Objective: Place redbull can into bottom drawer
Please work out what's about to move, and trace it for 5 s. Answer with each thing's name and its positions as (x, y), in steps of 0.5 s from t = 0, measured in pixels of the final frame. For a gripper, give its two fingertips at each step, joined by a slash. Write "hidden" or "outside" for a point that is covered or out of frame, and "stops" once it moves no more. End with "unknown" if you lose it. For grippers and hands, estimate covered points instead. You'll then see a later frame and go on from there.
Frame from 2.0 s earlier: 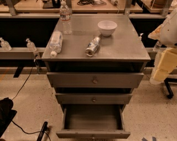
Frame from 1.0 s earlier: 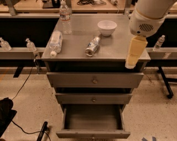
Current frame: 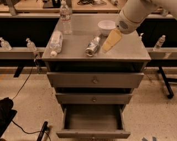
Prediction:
silver Red Bull can: (93, 46) (93, 46) (94, 46) (96, 45) (98, 45) (96, 44) (96, 43) (98, 40) (97, 40) (94, 57) (92, 62)
robot gripper with yellow fingers: (104, 51)/(115, 34) (93, 44)/(107, 32) (89, 43)/(105, 35) (89, 45)/(105, 39) (89, 48)/(105, 44) (92, 48)/(101, 42) (93, 46)/(100, 41) (94, 44)/(101, 37) (94, 45)/(100, 37) (92, 61)/(97, 51) (91, 67)/(95, 55)

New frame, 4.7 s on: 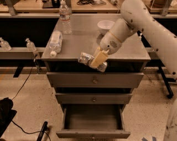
silver Red Bull can: (93, 62) (92, 62) (95, 65) (101, 71) (106, 76) (105, 80) (104, 85) (105, 89) (105, 101) (106, 109) (105, 109)
robot gripper with yellow fingers: (92, 67)/(96, 56) (91, 66)/(95, 55) (94, 70)/(97, 59) (99, 76)/(102, 65) (104, 82)/(107, 70) (104, 86)/(105, 75) (103, 90)/(103, 80) (104, 94)/(103, 84) (105, 106)/(104, 96) (105, 114)/(104, 104) (104, 113)/(103, 104)

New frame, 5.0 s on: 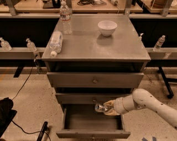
silver Red Bull can: (105, 109) (103, 113) (101, 117) (101, 117) (100, 117) (99, 117) (99, 118) (98, 120) (98, 124) (98, 128) (98, 128)
robot gripper with yellow fingers: (104, 113)/(103, 104) (103, 117)/(102, 109) (101, 121)/(101, 113) (101, 121)/(100, 113) (100, 121)/(100, 113) (99, 121)/(99, 114) (99, 122)/(99, 114) (98, 124)/(99, 116) (99, 129)/(99, 113) (101, 134)/(100, 110) (104, 137)/(101, 112)

